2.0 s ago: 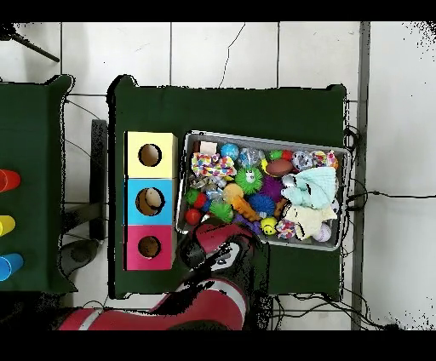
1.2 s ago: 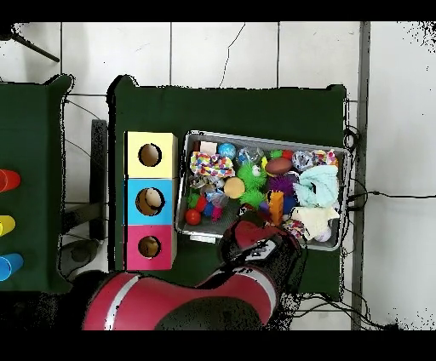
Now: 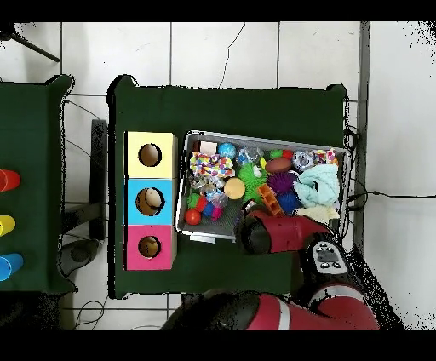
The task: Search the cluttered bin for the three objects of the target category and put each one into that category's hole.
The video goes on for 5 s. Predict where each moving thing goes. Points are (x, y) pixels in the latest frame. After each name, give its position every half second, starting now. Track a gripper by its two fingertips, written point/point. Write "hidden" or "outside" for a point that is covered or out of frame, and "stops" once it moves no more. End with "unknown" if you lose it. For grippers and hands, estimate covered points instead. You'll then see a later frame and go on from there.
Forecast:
orange toy brick: (270, 200) (269, 196) (267, 196) (262, 196) (243, 196) (241, 197) (242, 196) (243, 194) (244, 197) (242, 199) (241, 200)
gripper: (257, 201)/(266, 209) (246, 196)/(256, 204) (255, 187)/(266, 195) (258, 183)/(268, 191) (227, 181)/(238, 187) (214, 175)/(225, 181) (219, 170)/(230, 176) (227, 170)/(227, 170) (240, 174)/(240, 174) (268, 177)/(268, 177) (283, 184)/(283, 185)

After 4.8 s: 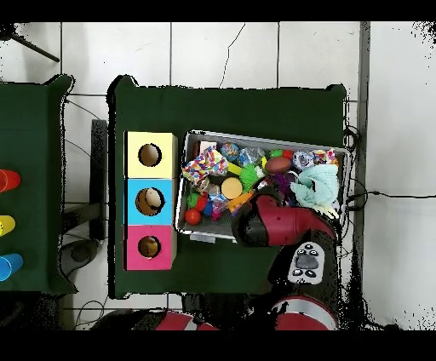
cream cloth: (314, 221) (314, 221) (314, 221) (315, 221) (318, 220) (319, 219) (317, 218) (313, 219) (304, 220) stops
orange toy brick: (241, 200) (242, 200) (242, 200) (242, 200) (242, 200) (242, 200) (241, 200) (240, 200) (238, 199) (235, 198) (231, 198)
yellow smiley ball: hidden hidden hidden hidden (262, 224) (262, 224) (262, 224) (262, 224) hidden (243, 221) (243, 222)
green spiky ball: hidden hidden (255, 200) (255, 201) (254, 201) (254, 201) (254, 201) (253, 200) (250, 197) (247, 196) (246, 195)
blue spiky ball: (286, 206) (286, 206) (285, 206) (284, 206) (282, 207) (281, 206) (279, 206) (277, 205) (267, 204) (264, 205) (264, 206)
round wooden block: (232, 187) (232, 187) (232, 187) (232, 187) (232, 187) (232, 187) (232, 187) (232, 187) (230, 184) (229, 183) (227, 180)
small polka-dot wrapper: hidden hidden hidden hidden (298, 215) (298, 212) (295, 210) (291, 209) (277, 207) (275, 211) (277, 211)
purple toy brick: hidden hidden hidden hidden (243, 223) (243, 223) (243, 223) (243, 223) (231, 223) hidden hidden
gripper: (281, 180)/(281, 180) (278, 188)/(288, 196) (276, 191)/(286, 200) (283, 205)/(292, 215) (293, 219)/(301, 230) (296, 217)/(304, 227) (298, 214)/(298, 214) (292, 213)/(292, 213) (271, 214)/(271, 214) (238, 213)/(238, 213) (237, 212)/(237, 212)

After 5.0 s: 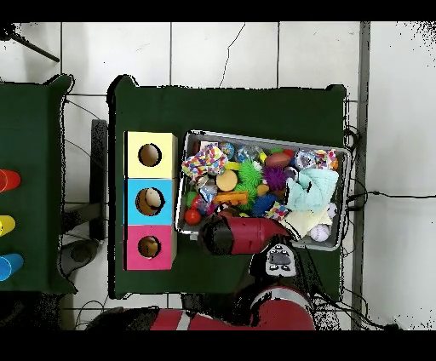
blue spiky ball: (264, 206) (264, 206) (264, 206) (265, 205) (266, 206) (268, 207) (272, 208) (273, 208) (274, 208) (270, 207) (262, 204)
small polka-dot wrapper: (277, 211) (277, 211) (276, 211) (277, 211) (278, 213) (283, 216) (291, 220) (293, 220) (294, 220) (287, 217) (273, 205)
gripper: (237, 212)/(237, 212) (234, 204)/(241, 212) (238, 203)/(246, 212) (256, 205)/(264, 215) (276, 216)/(283, 227) (284, 228)/(292, 238) (292, 227)/(300, 237) (298, 229)/(305, 237) (299, 230)/(305, 237) (294, 227)/(294, 227) (278, 207)/(278, 207)

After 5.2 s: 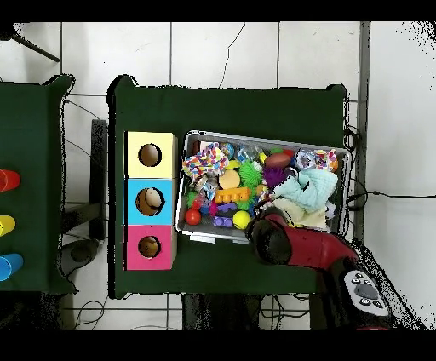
cream cloth: (300, 213) (280, 206) (259, 198) (242, 193) (245, 198) (249, 201) (252, 202) (251, 200) (247, 194) stops
orange toy brick: (232, 194) (230, 195) (219, 189) (206, 183) (208, 184) stops
blue spiky ball: (259, 203) hidden hidden (275, 210) (275, 212) (275, 213) (277, 213) hidden hidden (274, 211) (273, 212)
small polka-dot wrapper: (266, 198) hidden hidden hidden hidden (242, 218) (248, 222) hidden (238, 217) (231, 213) (230, 212)
gripper: (279, 208)/(279, 208) (263, 200)/(263, 200) (244, 189)/(244, 189) (220, 178)/(220, 178) (211, 186)/(211, 186) (222, 197)/(224, 200) (232, 203)/(239, 214) (240, 197)/(246, 208) (269, 194)/(274, 207) (274, 199)/(280, 212) (270, 215)/(277, 225)

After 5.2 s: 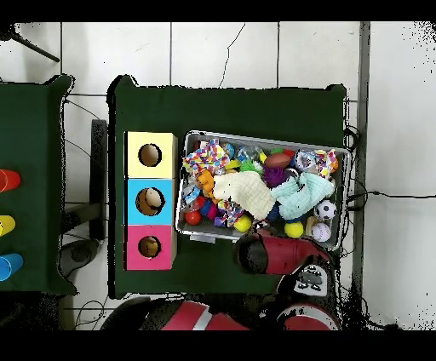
mint green cloth: (302, 194) (302, 194) (302, 194) (302, 194) (302, 193) (303, 191) (305, 189) (307, 188) (305, 187) (287, 193) (269, 201)
blue spiky ball: (272, 212) (270, 213) (266, 214) (266, 214) (266, 214) (266, 214) (266, 214) (265, 215) (264, 215) hidden hidden
gripper: (274, 224)/(282, 234) (288, 225)/(296, 235) (305, 228)/(313, 238) (314, 222)/(320, 234) (311, 214)/(318, 225) (306, 199)/(314, 208) (310, 190)/(318, 199) (311, 186)/(315, 189) (308, 186)/(308, 186) (283, 200)/(283, 200) (250, 210)/(250, 210)

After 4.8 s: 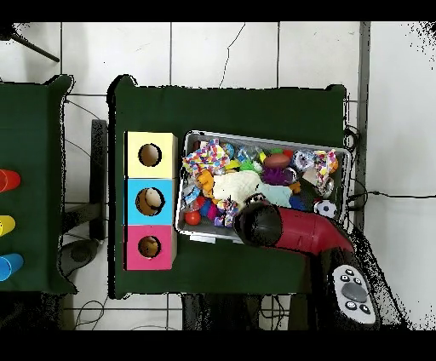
mint green cloth: (271, 198) (268, 204) (273, 206) (279, 208) (281, 208) (278, 211) (278, 213) stops
gripper: (275, 204)/(275, 204) (245, 210)/(245, 210) (250, 210)/(250, 210) (259, 202)/(265, 213) (273, 203)/(277, 215) (281, 222)/(285, 235) (283, 222)/(287, 236) (294, 230)/(299, 243) (290, 238)/(297, 250) (288, 242)/(296, 253) (307, 245)/(312, 257)

